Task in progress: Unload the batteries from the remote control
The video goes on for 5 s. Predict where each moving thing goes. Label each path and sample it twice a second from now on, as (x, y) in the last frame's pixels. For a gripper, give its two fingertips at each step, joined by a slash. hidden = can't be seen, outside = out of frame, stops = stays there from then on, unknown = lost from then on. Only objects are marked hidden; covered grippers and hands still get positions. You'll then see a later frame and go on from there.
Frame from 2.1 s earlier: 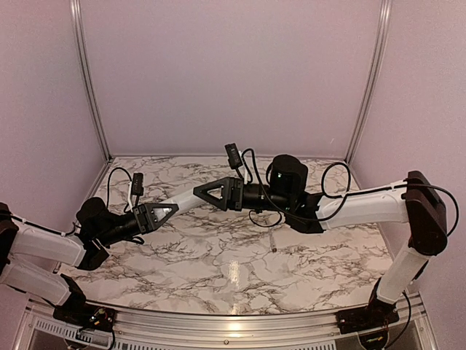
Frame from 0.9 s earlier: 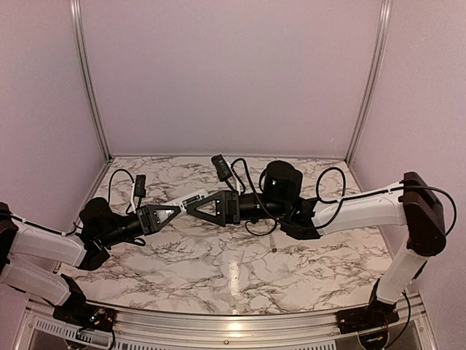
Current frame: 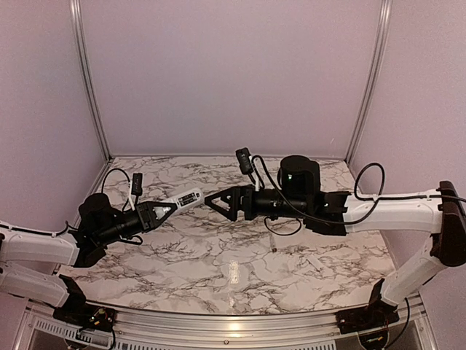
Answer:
white remote control: (179, 203) (186, 210) (204, 236) (220, 248) (229, 253) (231, 252) stops
robot's left gripper: (174, 207)/(176, 206) (181, 214)/(184, 212) (202, 239)/(205, 237) (215, 249)/(218, 247) (225, 255)/(228, 253) (224, 255)/(230, 254) (220, 247)/(232, 246) (208, 238)/(227, 239) (183, 204)/(210, 206) (150, 200)/(177, 198) (162, 204)/(185, 202)
robot's right gripper: (206, 200)/(222, 197) (241, 210)/(266, 205) (253, 214)/(280, 209) (257, 216)/(284, 211) (258, 217)/(285, 211) (259, 220)/(286, 213) (258, 221)/(285, 214) (259, 223)/(286, 216) (259, 233)/(287, 225) (265, 245)/(293, 235) (267, 248)/(290, 240)

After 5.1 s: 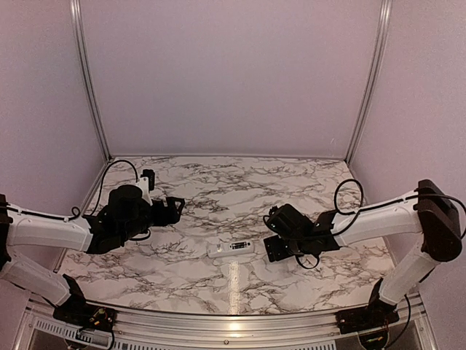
thin clear-handled screwdriver: hidden hidden hidden hidden (267, 219) (264, 218) (258, 221) (249, 231) (243, 238) (240, 242) (239, 242)
robot's left gripper: (161, 203)/(183, 201) (160, 201)/(182, 199) (160, 201)/(182, 199) (162, 202)/(183, 201) (178, 202)/(196, 204) (198, 208)/(206, 212) (209, 218)/(212, 221) (223, 226)/(225, 228) (231, 234)/(233, 235) (234, 236)/(235, 237) (234, 237)/(235, 237)
robot's right gripper: (267, 248)/(288, 242) (271, 248)/(282, 245) (272, 246)/(274, 245) (272, 240)/(274, 239) (274, 231)/(277, 230) (276, 232)/(278, 230) (261, 251)/(263, 248) (257, 249)/(259, 246) (254, 252)/(256, 249) (252, 253)/(254, 250) (251, 256)/(253, 253)

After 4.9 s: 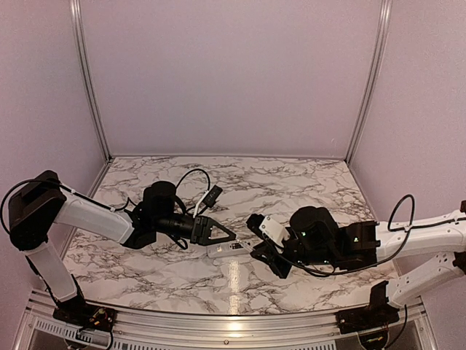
thin clear-handled screwdriver: (239, 242) (238, 242) (235, 241) (226, 234) (213, 225) (207, 219) (205, 218) (206, 219) (206, 219) (206, 219) (216, 222)
robot's left gripper: (234, 237)/(235, 238) (235, 237)/(235, 237) (235, 236)/(235, 236) (229, 231)/(229, 231) (217, 222)/(217, 222) (211, 215)/(211, 215) stops
robot's right gripper: (252, 255)/(253, 252) (250, 257)/(252, 254) (245, 260)/(259, 242) (242, 240)/(259, 227) (242, 228)/(251, 221) (226, 229)/(231, 223) (215, 222)/(217, 219) (213, 221)/(214, 219) (212, 223)/(213, 221) (212, 223)/(212, 222) (211, 226)/(212, 225)

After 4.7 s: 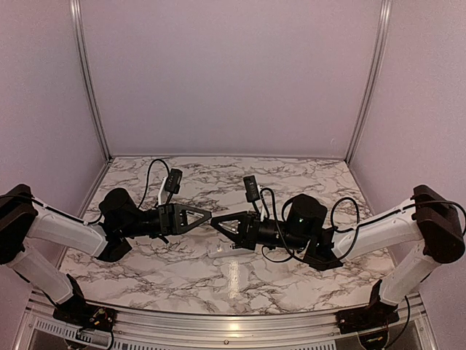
white remote control: (231, 249) (231, 249) (231, 249) (231, 249) (231, 249) (231, 249) (231, 249) (231, 249) (231, 249) (230, 249) (223, 254)
thin clear-handled screwdriver: (206, 219) (225, 224) (245, 230) (268, 230) (279, 232) (280, 233) (279, 233) (277, 234) stops
robot's left gripper: (211, 215)/(210, 215) (208, 211)/(208, 211) (187, 207)/(202, 206) (191, 211)/(210, 220) (208, 225)/(219, 247) (211, 236)/(219, 260) (215, 240)/(220, 264) (222, 239)/(225, 259) (226, 242)/(228, 258) (227, 244)/(228, 256) (220, 249)/(222, 262)
robot's right gripper: (211, 223)/(212, 222) (217, 224)/(218, 224) (240, 230)/(242, 229) (268, 229)/(271, 229) (276, 230)/(279, 229) (278, 231)/(281, 230) (277, 231)/(280, 230) (274, 234)/(276, 232) stops

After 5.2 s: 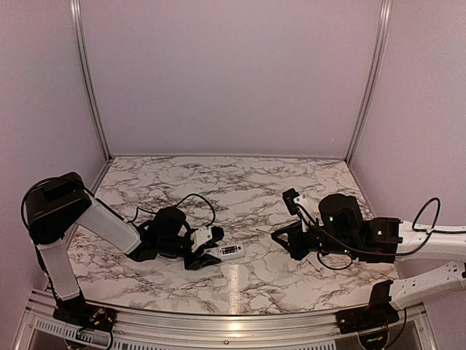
thin clear-handled screwdriver: (275, 234) (274, 238) (267, 238) (258, 239) (249, 238) (248, 241) (247, 243) (243, 245) (240, 247) (237, 246) (237, 244)
robot's left gripper: (217, 248)/(220, 261) (217, 245)/(220, 260) (213, 239)/(216, 255) (212, 238)/(215, 253) (212, 240)/(214, 256) (213, 241)/(215, 257) (212, 243)/(214, 259) stops
robot's right gripper: (273, 235)/(275, 234) (271, 239)/(273, 237) (265, 240)/(268, 238) (254, 238)/(256, 236) (247, 240)/(249, 239) (246, 243)/(248, 242) (245, 244)/(247, 243) (241, 246)/(243, 244) (238, 247)/(240, 246) (234, 247)/(236, 245) (237, 246)/(240, 245)

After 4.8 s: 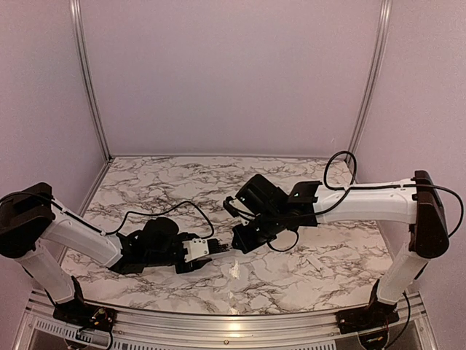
thin clear-handled screwdriver: (235, 244) (240, 244) (242, 243) (245, 244) (246, 247) (247, 248) (249, 249) (251, 250) stops
robot's left gripper: (207, 244)/(210, 260) (210, 243)/(213, 259) (212, 244)/(215, 259) (215, 246)/(217, 262) (215, 246)/(217, 262) (216, 245)/(218, 261) (216, 247)/(218, 263) (216, 247)/(217, 264) (215, 248)/(216, 265) (213, 250)/(214, 267) (211, 249)/(212, 266)
robot's right gripper: (234, 245)/(237, 244) (240, 247)/(243, 246) (243, 245)/(245, 243) (244, 244)/(247, 243) (246, 248)/(248, 246) (246, 248)/(248, 246) (247, 250)/(250, 249) (250, 252)/(252, 250) stops

